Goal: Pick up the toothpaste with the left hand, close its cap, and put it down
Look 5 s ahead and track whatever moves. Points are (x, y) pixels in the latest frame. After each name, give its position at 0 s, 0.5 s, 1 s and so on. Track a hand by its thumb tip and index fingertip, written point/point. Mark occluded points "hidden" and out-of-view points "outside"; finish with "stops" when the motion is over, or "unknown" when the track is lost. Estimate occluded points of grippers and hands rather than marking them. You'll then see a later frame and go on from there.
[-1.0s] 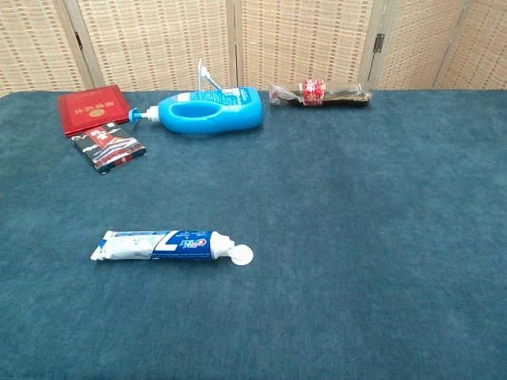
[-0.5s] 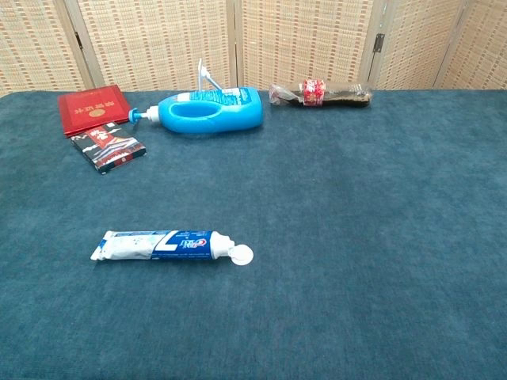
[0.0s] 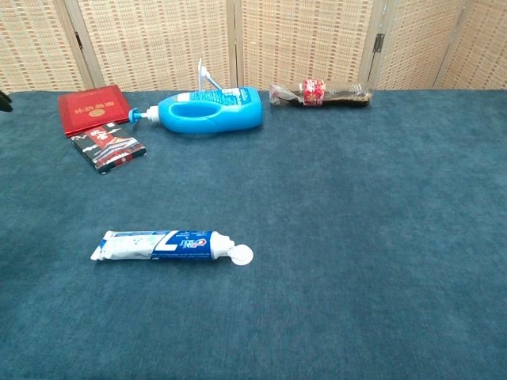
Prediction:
blue and white toothpaste tube: (168, 245) (168, 245) (168, 245) (168, 245) (167, 244) (166, 228) (176, 174) (210, 135) (228, 111) (233, 117) (227, 132)
left robot hand: (0, 182)/(12, 110) (82, 234)/(131, 173) (132, 267)/(168, 220) (149, 262)/(176, 228) (157, 259)/(177, 231) (157, 238)/(168, 215) (162, 188)/(172, 161) (188, 153)/(203, 118) (204, 131)/(221, 92) (209, 137)/(226, 98) (205, 149)/(222, 113)
right robot hand: outside outside outside outside outside outside outside (414, 132)/(388, 0) (373, 127)/(346, 0) (333, 121)/(306, 0) (316, 120)/(288, 0)

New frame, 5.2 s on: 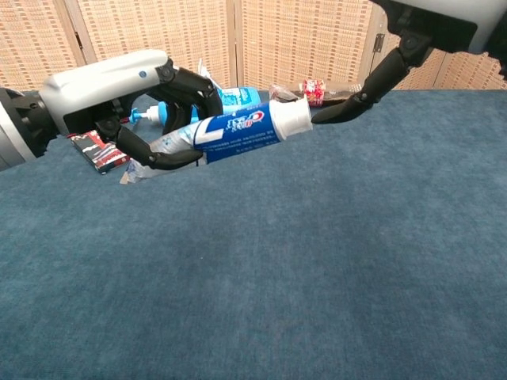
blue and white toothpaste tube: (222, 138) (208, 129) (215, 107) (219, 84) (226, 75) (232, 74) (234, 76) (229, 84) (211, 121) (186, 197) (192, 226)
left robot hand: (203, 154)/(219, 118) (189, 151)/(202, 114) (196, 133)/(206, 95) (198, 112)/(208, 72) (206, 104)/(215, 62) (212, 100)/(220, 59) (212, 94)/(221, 56) (208, 97)/(218, 63) (196, 131)/(208, 102) (180, 199)/(196, 172) (181, 216)/(212, 156)
right robot hand: (311, 120)/(281, 0) (315, 36)/(321, 0) (311, 0)/(297, 0) (287, 0)/(288, 3) (280, 0)/(265, 0) (263, 0)/(249, 0) (251, 0)/(238, 0) (255, 0)/(243, 0) (273, 0)/(261, 0) outside outside

